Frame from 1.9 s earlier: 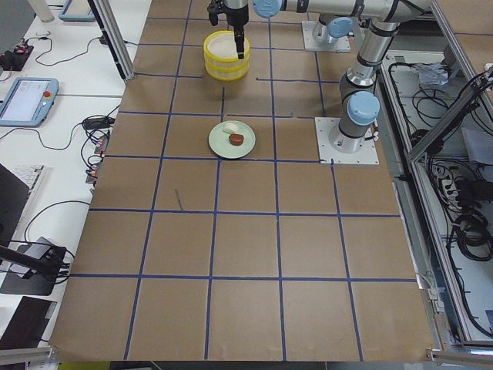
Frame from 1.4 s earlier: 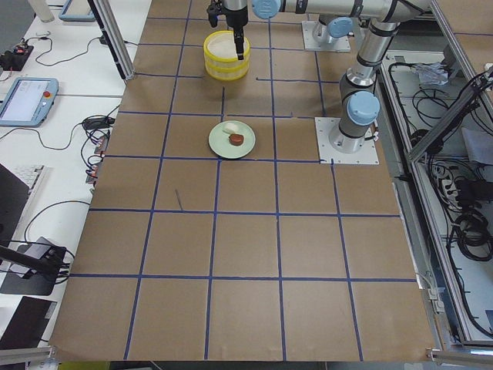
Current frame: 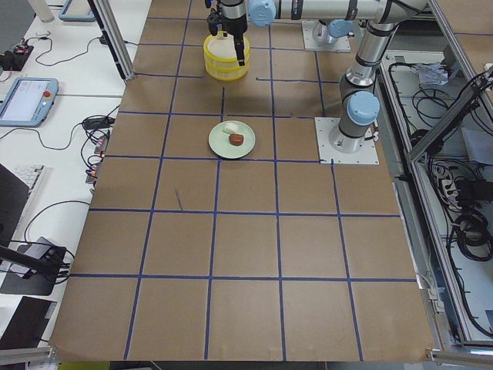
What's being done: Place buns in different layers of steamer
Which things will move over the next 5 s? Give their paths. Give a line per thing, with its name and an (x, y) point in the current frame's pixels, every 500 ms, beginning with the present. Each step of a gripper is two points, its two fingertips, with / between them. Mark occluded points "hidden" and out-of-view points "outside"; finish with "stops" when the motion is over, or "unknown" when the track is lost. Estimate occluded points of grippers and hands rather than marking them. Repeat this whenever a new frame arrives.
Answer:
white bun: (230, 128) (230, 128) (230, 128) (230, 128) (230, 128) (230, 128) (230, 128) (230, 128) (230, 128) (230, 127) (225, 116)
yellow steamer layer with white liner: (226, 51) (226, 50) (226, 48) (225, 33) (224, 19) (223, 6) (225, 6) stops
robot's left gripper: (242, 66)/(241, 52) (242, 67)/(241, 52) (242, 67)/(241, 52) (242, 67)/(241, 53) (237, 83)/(236, 68) (223, 119)/(229, 102) (224, 132)/(233, 116) (227, 137)/(236, 121) (226, 135)/(235, 120) (231, 133)/(234, 127) (227, 126)/(227, 124)
robot's right gripper: (227, 38)/(228, 30) (229, 39)/(229, 35) (229, 37)/(229, 36) (228, 30)/(228, 29) (225, 6)/(225, 5) outside stops

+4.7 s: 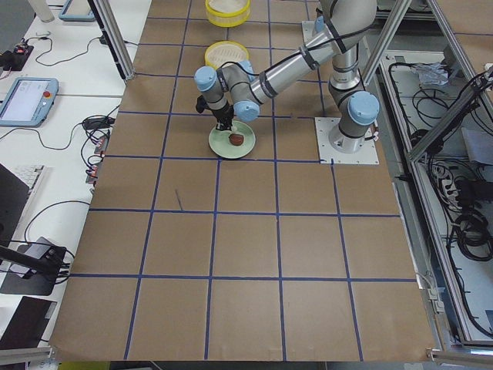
white bun: (230, 127) (221, 106) (220, 89) (225, 73) (230, 57) (232, 58) (233, 59) (233, 59) hidden hidden hidden
yellow steamer layer with white liner: (228, 8) (229, 4) (229, 3) (229, 3) (230, 3) (229, 4) (229, 4) (227, 6) (225, 10) (220, 24) (222, 34)
robot's left gripper: (230, 131)/(232, 127) (222, 114)/(223, 112) (221, 68)/(221, 67) (230, 51)/(230, 50) (233, 57)/(232, 52) (233, 59)/(230, 44) (231, 58)/(227, 43) (227, 61)/(224, 46) (222, 83)/(220, 68) (224, 117)/(224, 101) (228, 135)/(229, 118)
robot's right gripper: outside outside outside outside outside outside outside outside outside (226, 14)/(227, 13) (226, 27)/(227, 26)

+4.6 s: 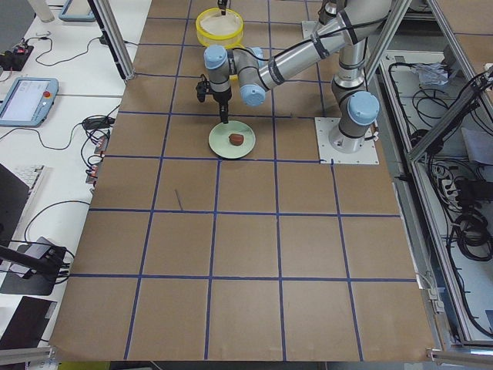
brown bun: (236, 140) (236, 140) (236, 140) (236, 140) (236, 140) (236, 140) (235, 136) (233, 132) (231, 128) (229, 124) (225, 113)
yellow steamer layer with white liner: (220, 28) (223, 36) (226, 44) (227, 47) stops
robot's left gripper: (226, 122)/(227, 107) (228, 137)/(229, 120) (230, 139)/(231, 123) (231, 140)/(232, 123) (237, 142)/(238, 126) (238, 143)/(239, 129) (238, 141)/(238, 135) (232, 134)/(233, 132) (232, 129)/(232, 128) stops
robot's right gripper: (226, 17)/(226, 16) (228, 30)/(228, 29) (233, 35)/(234, 34) (232, 34)/(233, 33) (232, 35)/(233, 34) (232, 35)/(232, 34) (232, 35)/(232, 34) (232, 35)/(233, 34) (232, 36)/(232, 35) (232, 37)/(233, 36) (230, 37)/(232, 31)

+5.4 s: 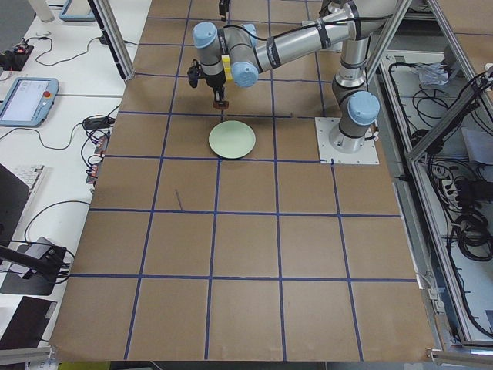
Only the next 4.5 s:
brown bun: (221, 104) (223, 64) (225, 47) (229, 44) (230, 43) (229, 45) (229, 49) (229, 53) stops
robot's left gripper: (223, 107)/(223, 106) (222, 67)/(222, 65) (231, 35)/(231, 33) (234, 42)/(234, 40) (233, 46)/(230, 36) (232, 46)/(230, 34) (228, 43)/(225, 31) (225, 56)/(223, 41) (240, 65)/(240, 50) (243, 63)/(242, 47)
robot's right gripper: (225, 24)/(228, 15) outside outside outside outside outside outside outside outside outside

